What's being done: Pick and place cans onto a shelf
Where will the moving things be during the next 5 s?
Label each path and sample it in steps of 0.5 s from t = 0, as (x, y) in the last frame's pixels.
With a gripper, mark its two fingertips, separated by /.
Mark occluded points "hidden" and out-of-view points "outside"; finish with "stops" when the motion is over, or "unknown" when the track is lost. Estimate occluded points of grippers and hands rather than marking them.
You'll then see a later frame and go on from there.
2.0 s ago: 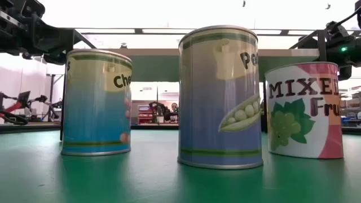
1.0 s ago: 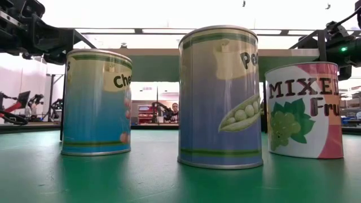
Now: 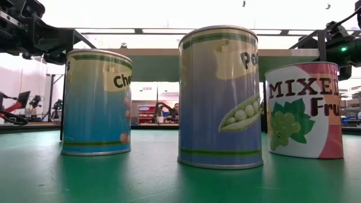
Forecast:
robot's left gripper: (82, 39)/(82, 39) (82, 38)/(82, 38) (82, 37)/(82, 37) outside outside outside outside outside (118, 31)/(118, 31) (132, 51)/(132, 51) (134, 62)/(134, 62)
robot's right gripper: (293, 71)/(293, 71) (293, 71)/(293, 71) (294, 71)/(294, 71) (286, 70)/(286, 70) (279, 53)/(279, 53) outside outside outside outside (325, 24)/(325, 24) (299, 39)/(299, 39)

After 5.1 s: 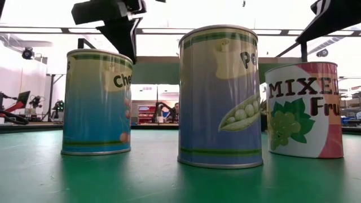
robot's left gripper: (133, 64)/(133, 64) (128, 8)/(128, 8) outside outside (100, 13)/outside (102, 34)/(97, 19) (102, 37)/(97, 22) (85, 47)/(68, 22) (103, 53)/(93, 44) (107, 53)/(102, 45) (102, 71)/(97, 70)
robot's right gripper: (296, 41)/(296, 41) (308, 9)/(308, 9) outside outside outside outside outside outside outside stops

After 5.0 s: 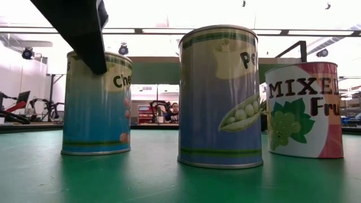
blue cherries can: (97, 102) (100, 70) (125, 34) (165, 9) (166, 24) (163, 37) (163, 38) (163, 39) (164, 39) (164, 39) (160, 41)
robot's left gripper: (102, 71)/(97, 70) (102, 72)/(94, 68) outside outside (173, 16)/(167, 10) (169, 29)/(162, 26) (170, 29)/(161, 26) (165, 23)/(158, 16) (166, 13)/(166, 13) (166, 22)/(166, 22) (163, 32)/(163, 32)

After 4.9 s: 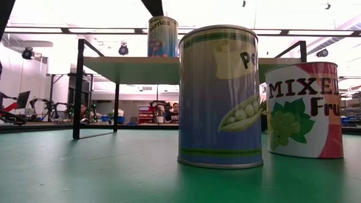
blue cherries can: (162, 40) (152, 46) (150, 47) (149, 48) (148, 48) (147, 48) (144, 50) stops
robot's left gripper: (164, 33)/(164, 33) (152, 37)/(152, 37) (152, 41)/(152, 41) (163, 23)/(163, 23) (171, 37)/(171, 37) (169, 44)/(169, 44) (162, 45)/(162, 45) (161, 45)/(161, 45) outside outside outside

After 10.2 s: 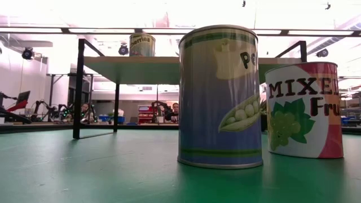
green pears can: hidden hidden (130, 3) (146, 14) (163, 24) (159, 30) stops
robot's left gripper: outside outside outside outside (153, 20)/(175, 8) (150, 28)/(171, 17) (149, 27)/(171, 15) outside outside outside outside
robot's right gripper: outside outside outside outside outside outside outside outside outside (216, 5)/(216, 5) (177, 15)/(177, 15)

